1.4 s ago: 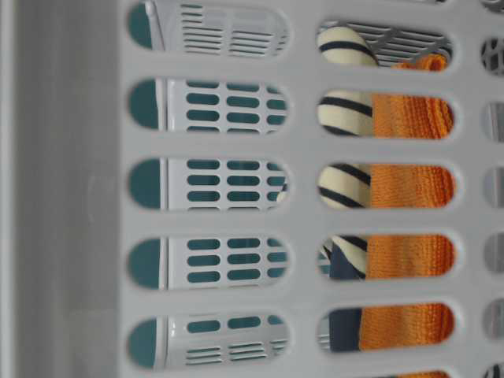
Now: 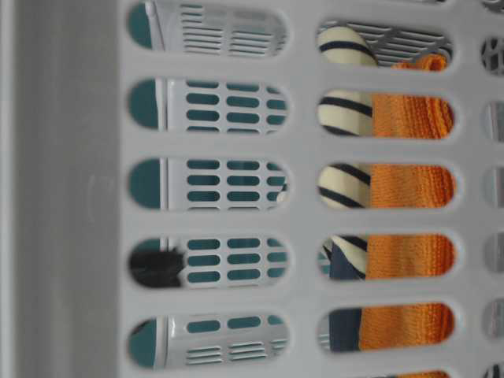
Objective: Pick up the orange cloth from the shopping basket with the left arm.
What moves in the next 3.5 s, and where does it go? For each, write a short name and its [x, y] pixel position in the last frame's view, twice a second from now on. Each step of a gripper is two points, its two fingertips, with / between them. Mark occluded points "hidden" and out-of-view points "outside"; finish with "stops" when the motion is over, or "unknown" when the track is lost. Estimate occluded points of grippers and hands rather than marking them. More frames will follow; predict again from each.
black robot gripper: [184, 254]/[185, 266] [354, 232]/[358, 243] [457, 219]/[461, 229] outside outside outside outside outside

